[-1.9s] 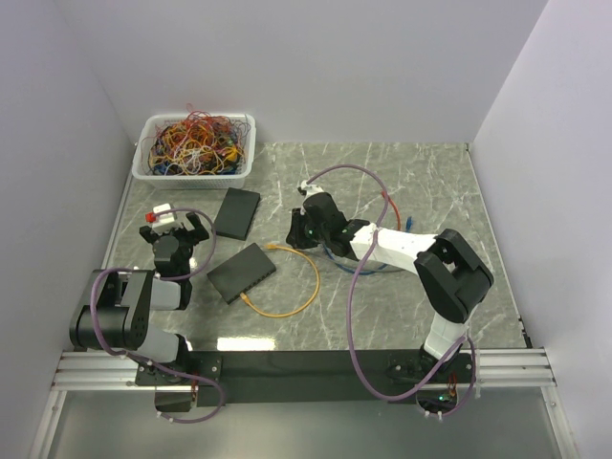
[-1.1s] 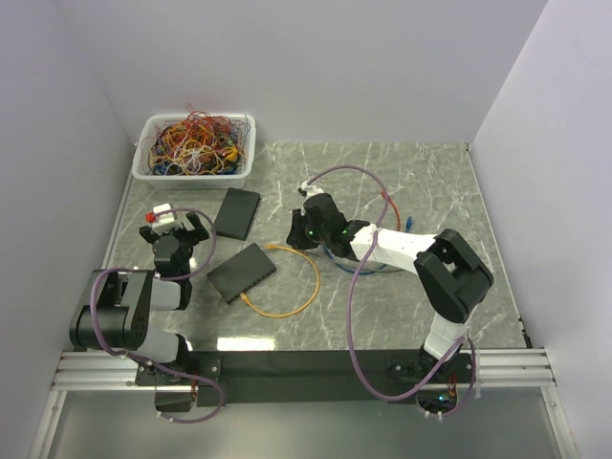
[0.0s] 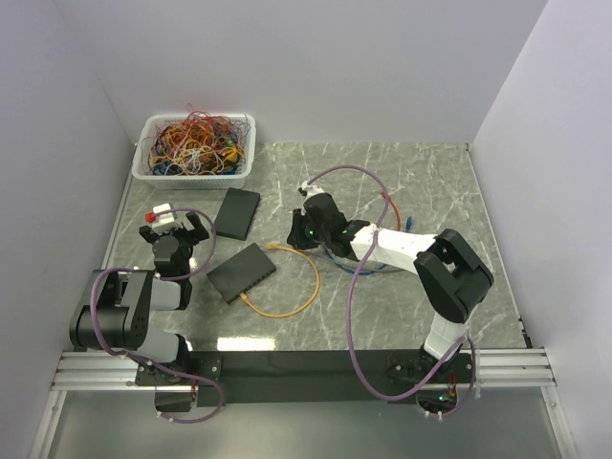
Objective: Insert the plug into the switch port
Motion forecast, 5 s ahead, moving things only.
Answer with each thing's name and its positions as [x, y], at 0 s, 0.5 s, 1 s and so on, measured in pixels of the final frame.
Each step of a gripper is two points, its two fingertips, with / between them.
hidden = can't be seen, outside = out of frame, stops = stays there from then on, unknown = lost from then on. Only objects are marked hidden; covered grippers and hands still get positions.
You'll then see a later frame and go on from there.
robot's right gripper: [289, 241]/[291, 240] [289, 241]/[291, 240] [289, 241]/[291, 240] [289, 241]/[291, 241] [289, 241]/[290, 241] [288, 241]/[289, 241] [289, 243]/[291, 243] [289, 243]/[290, 243] [290, 243]/[290, 243] [292, 244]/[293, 244] [301, 233]/[319, 230]

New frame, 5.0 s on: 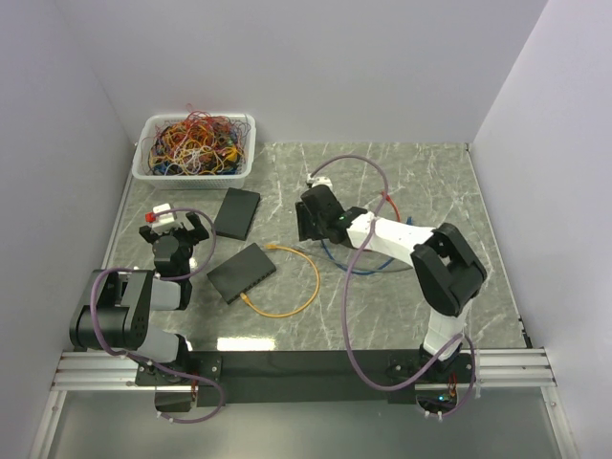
grey patch cable: [368, 262] [368, 262] [368, 262] [368, 262] [368, 262] [367, 260] [366, 260] [365, 267] [363, 292] [352, 297] [344, 303]
robot's left gripper: [166, 223]/[196, 214] [166, 223]/[196, 214] [166, 223]/[196, 214] [166, 223]/[196, 214] [166, 223]/[196, 214] [166, 223]/[196, 214] [166, 223]/[196, 214] [166, 223]/[196, 214] [164, 224]/[194, 213] [168, 188]/[195, 176] [210, 224]/[232, 223]
robot's right gripper: [301, 233]/[319, 230] [302, 248]/[319, 244] [305, 255]/[319, 251] [304, 250]/[317, 247] [308, 248]/[321, 246] [302, 244]/[314, 241] [292, 243]/[310, 239] [291, 239]/[302, 236] [294, 251]/[294, 251] [276, 263]/[276, 263] [275, 282]/[275, 282]

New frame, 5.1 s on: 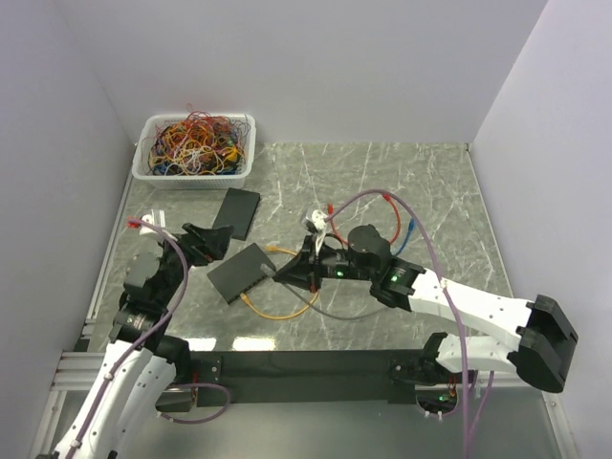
black network switch: [242, 273] [242, 273] [242, 273] [242, 273] [242, 273] [241, 273] [240, 271] [241, 269] [241, 269] [246, 267] [244, 258]
yellow patch cable: [288, 287] [288, 287] [288, 287] [288, 287] [288, 287] [288, 287] [288, 283] [290, 280] [291, 280] [295, 280] [294, 274]
grey patch cable: [342, 304] [344, 314] [342, 316] [342, 318] [343, 322] [342, 321] [342, 320] [343, 319] [343, 319] [349, 323] [350, 319]
robot's left gripper: [208, 230]/[231, 225] [203, 246]/[229, 231] [220, 244]/[244, 233] [225, 246]/[247, 235] [226, 248]/[248, 236] [229, 251]/[251, 239] [230, 251]/[253, 240] [232, 251]/[254, 240] [237, 248]/[256, 240] [249, 245]/[264, 239] [270, 243]/[282, 239]
robot's right gripper: [275, 275]/[275, 275] [274, 293]/[274, 293] [263, 287]/[263, 287] [264, 292]/[264, 292] [267, 298]/[267, 298] [264, 293]/[264, 293] [264, 288]/[264, 288] [264, 286]/[264, 286] [265, 286]/[265, 286] [272, 285]/[272, 285] [272, 277]/[272, 277]

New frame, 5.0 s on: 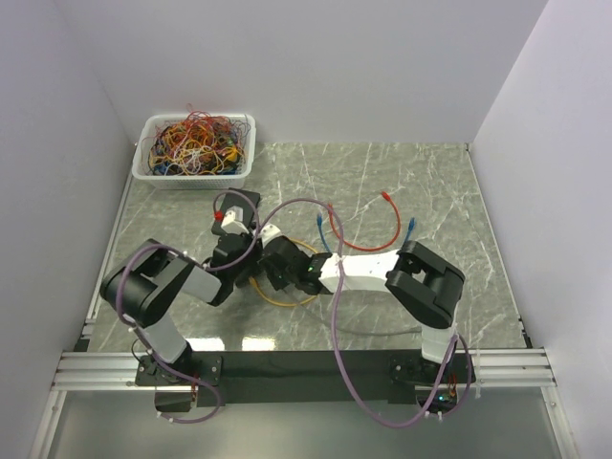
black network switch: [244, 257] [242, 254] [240, 251] [239, 249] [240, 249] [247, 256] [259, 263] stops
flat black box: [236, 213] [236, 213] [235, 213] [231, 212] [226, 212] [223, 213] stops
yellow patch cable: [294, 273] [293, 272] [290, 270] [290, 264] [290, 262] [295, 265] [305, 268] [306, 270] [305, 273] stops
grey patch cable: [350, 318] [351, 315] [353, 308] [351, 308] [350, 310] [354, 317] [360, 325] [361, 328] [360, 330] stops
robot's left gripper: [272, 245]/[284, 240] [272, 244]/[284, 238] [255, 245]/[275, 231] [245, 245]/[269, 232] [229, 230]/[253, 216] [233, 235]/[256, 223] [251, 248]/[275, 238] [258, 244]/[280, 236] stops
robot's right gripper: [271, 274]/[271, 274] [271, 271]/[271, 271] [264, 264]/[266, 263] [262, 263]/[264, 261] [267, 265]/[268, 264] [274, 268]/[275, 268] [290, 277]/[291, 276] [289, 279]/[290, 278] [284, 284]/[285, 284] [284, 284]/[285, 284] [280, 289]/[281, 289]

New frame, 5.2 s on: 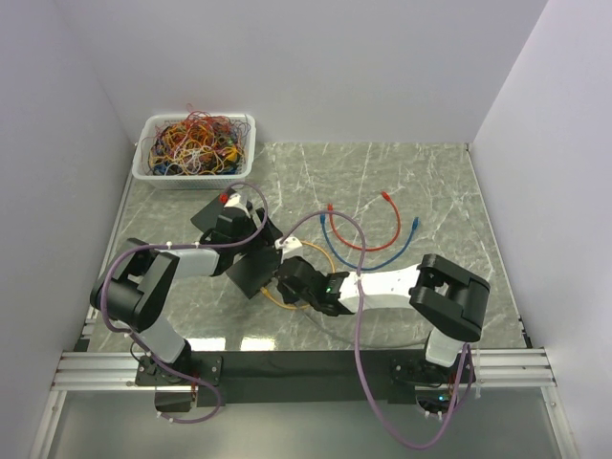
robot's left gripper: [259, 243]/[281, 235] [259, 243]/[281, 235] [260, 243]/[281, 235] [260, 242]/[282, 235] [260, 242]/[282, 234] [260, 242]/[282, 234] [260, 244]/[282, 236] [260, 244]/[282, 236] [255, 248]/[278, 239] [250, 251]/[274, 240] [249, 251]/[274, 240]
robot's right gripper: [280, 286]/[281, 286] [282, 287]/[282, 287] [281, 287]/[282, 287] [280, 286]/[281, 286] [275, 280]/[276, 280] [272, 283]/[272, 283] [273, 285]/[282, 281] [269, 292]/[278, 287] [270, 293]/[277, 288] [274, 295]/[283, 291] [278, 294]/[280, 293]

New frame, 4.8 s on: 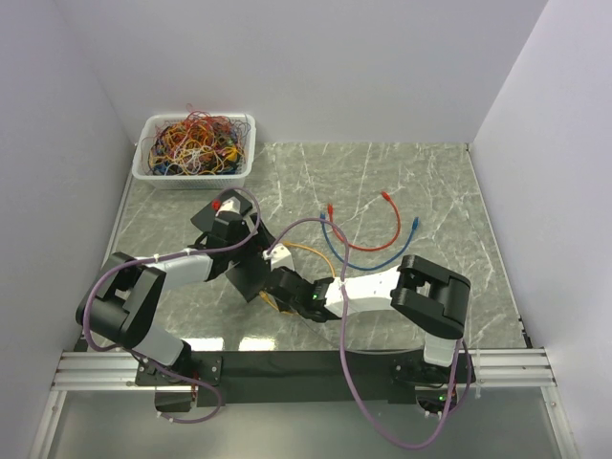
robot's right gripper: [278, 294]/[280, 293] [281, 293]/[283, 292] [279, 289]/[281, 287] [276, 289]/[278, 288] [277, 291]/[279, 290] [278, 289]/[279, 288] [276, 287]/[278, 286] [275, 286]/[276, 285] stops

